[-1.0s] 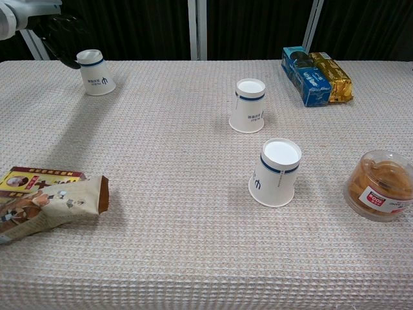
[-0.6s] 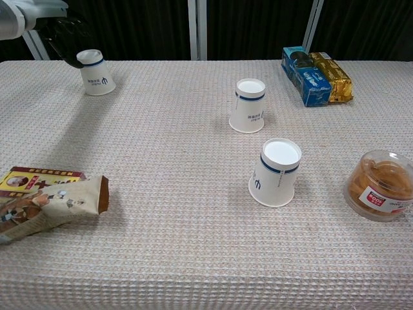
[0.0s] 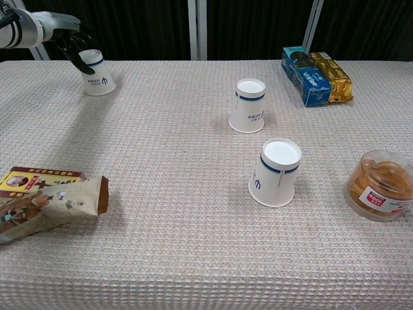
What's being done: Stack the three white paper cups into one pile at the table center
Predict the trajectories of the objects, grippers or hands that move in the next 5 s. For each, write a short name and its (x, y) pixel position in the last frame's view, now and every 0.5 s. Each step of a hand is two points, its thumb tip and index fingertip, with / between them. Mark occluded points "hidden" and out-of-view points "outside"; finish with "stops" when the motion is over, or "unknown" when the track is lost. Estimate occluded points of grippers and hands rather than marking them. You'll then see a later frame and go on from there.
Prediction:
white paper cup: (96, 73) (106, 75) (140, 82) (174, 116) (184, 129) stops
white paper cup: (248, 106) (248, 106) (248, 106) (248, 106) (248, 106) (248, 106) (247, 106) (246, 105) (223, 72) (181, 82) (182, 106)
left robot hand: (93, 72)/(97, 47) (107, 68)/(108, 48) (136, 76)/(145, 55) (171, 113)/(187, 94) (156, 110)/(189, 65) (30, 101)/(59, 44) (4, 117)/(32, 52) outside outside outside outside
right robot hand: outside outside outside outside outside (355, 110)/(330, 59) (283, 100)/(266, 67) (254, 104)/(239, 82) (231, 73)/(211, 49) (188, 83)/(164, 57) (191, 109)/(163, 82)

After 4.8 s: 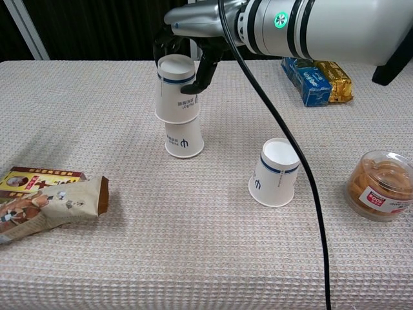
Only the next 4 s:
white paper cup: (184, 129) (188, 130) (188, 130) (188, 130) (188, 130) (188, 130) (188, 130) (191, 129) (192, 129)
white paper cup: (177, 89) (188, 125) (188, 125) (188, 125) (188, 125) (188, 125) (188, 125) (191, 125) (192, 126)
white paper cup: (275, 172) (275, 172) (275, 172) (275, 172) (264, 139) (210, 70) (188, 80) (190, 110) (192, 123)
right robot hand: (182, 90)/(158, 65) (202, 131)/(169, 103) (291, 135)/(248, 84) (303, 173)/(258, 121) (278, 142)/(247, 113) (217, 70)/(192, 46) (192, 80)/(168, 57) (194, 110)/(173, 91) (204, 125)/(180, 93)

